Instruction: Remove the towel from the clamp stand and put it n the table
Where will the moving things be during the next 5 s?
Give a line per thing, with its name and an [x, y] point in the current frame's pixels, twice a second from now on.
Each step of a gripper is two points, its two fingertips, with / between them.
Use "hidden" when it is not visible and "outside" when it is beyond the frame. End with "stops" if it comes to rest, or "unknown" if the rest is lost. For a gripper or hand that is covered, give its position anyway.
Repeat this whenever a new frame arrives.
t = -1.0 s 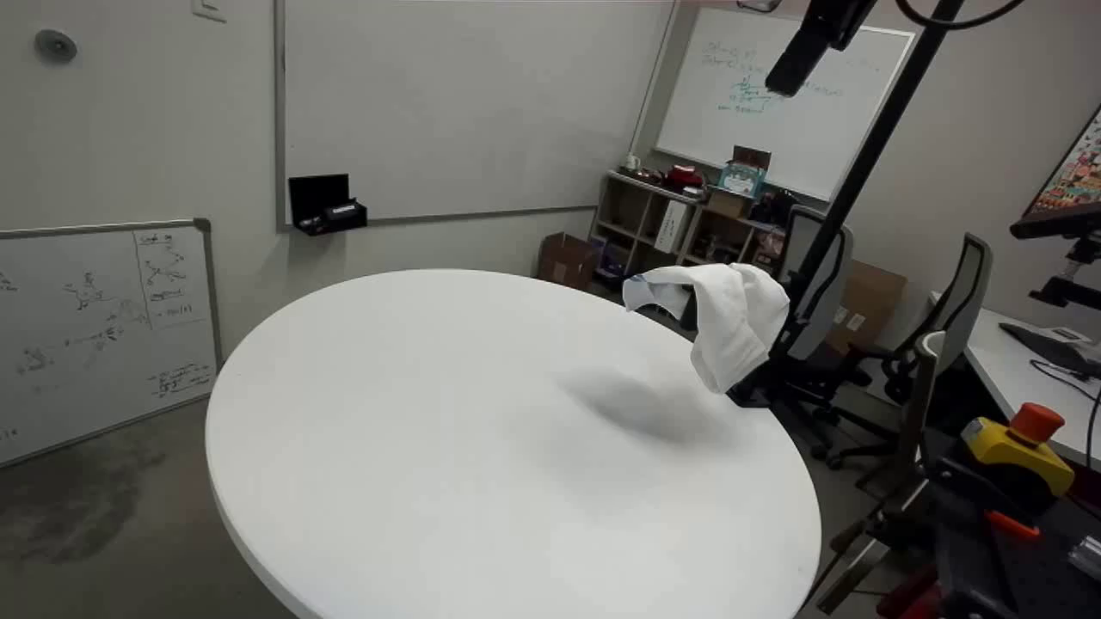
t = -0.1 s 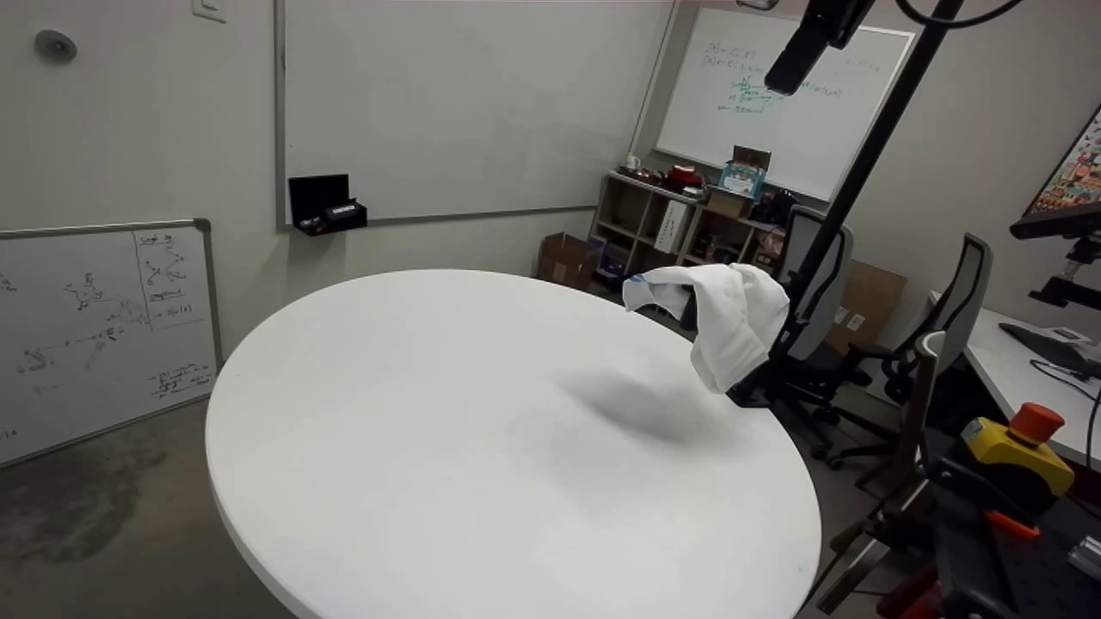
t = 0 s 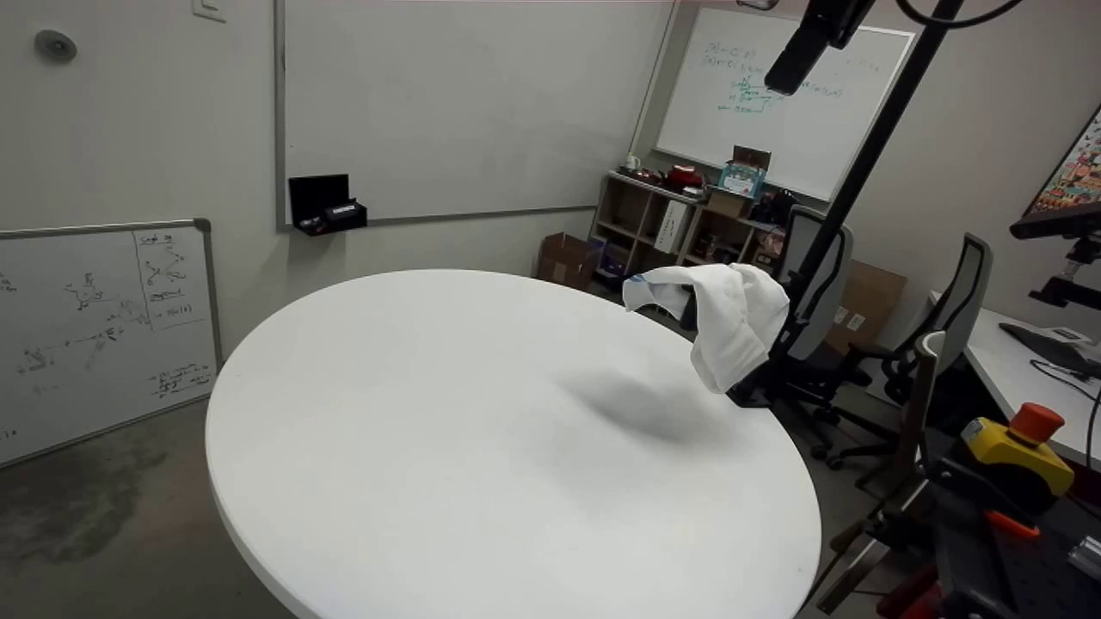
gripper: [775, 86]/[751, 6] [769, 91]/[737, 24] [767, 133]/[727, 100] [763, 174]/[719, 159] [761, 205]/[716, 205] [752, 236]/[707, 240] [747, 247]/[701, 249] [752, 252]/[704, 252] [746, 253]/[696, 249] [748, 264]/[695, 258] [740, 272]/[688, 266]

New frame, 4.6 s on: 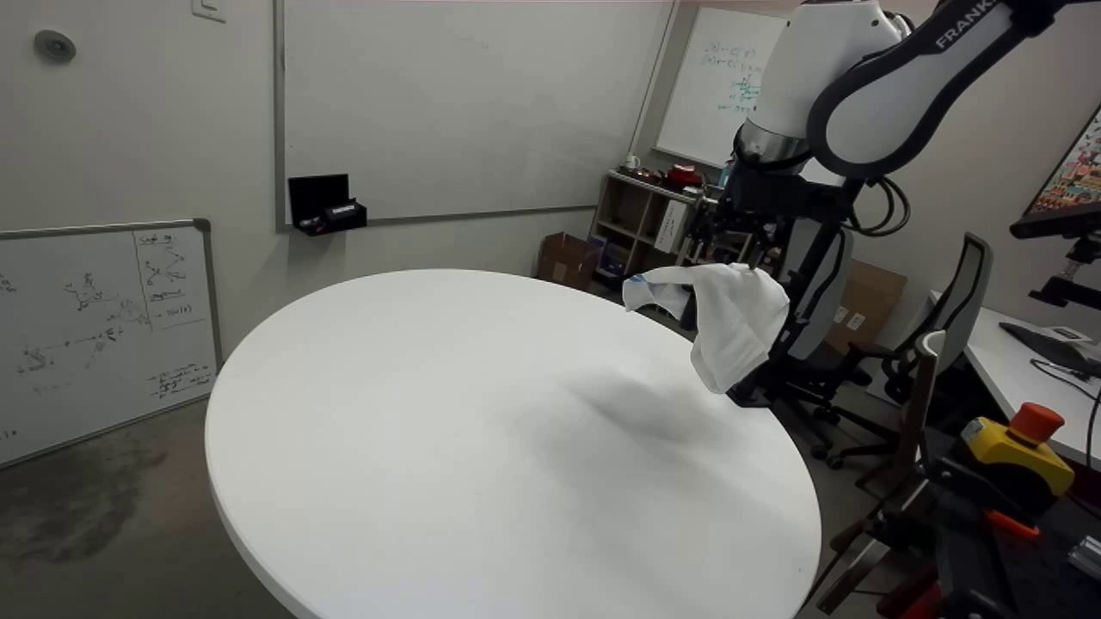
white towel with blue stripes: [724, 316] [724, 313] [723, 309] [719, 303] [671, 256] [634, 233] [641, 305] [647, 367] [626, 416] [584, 444] [582, 444]
gripper: [747, 266]/[693, 260] [736, 273]/[688, 268] [719, 273]/[700, 271] [711, 267]/[706, 266] [681, 211]/[675, 209] [650, 177]/[645, 174] [656, 251]/[650, 248] [648, 311]/[642, 310] [645, 347]/[639, 347] [649, 340]/[614, 341] [658, 323]/[602, 320]

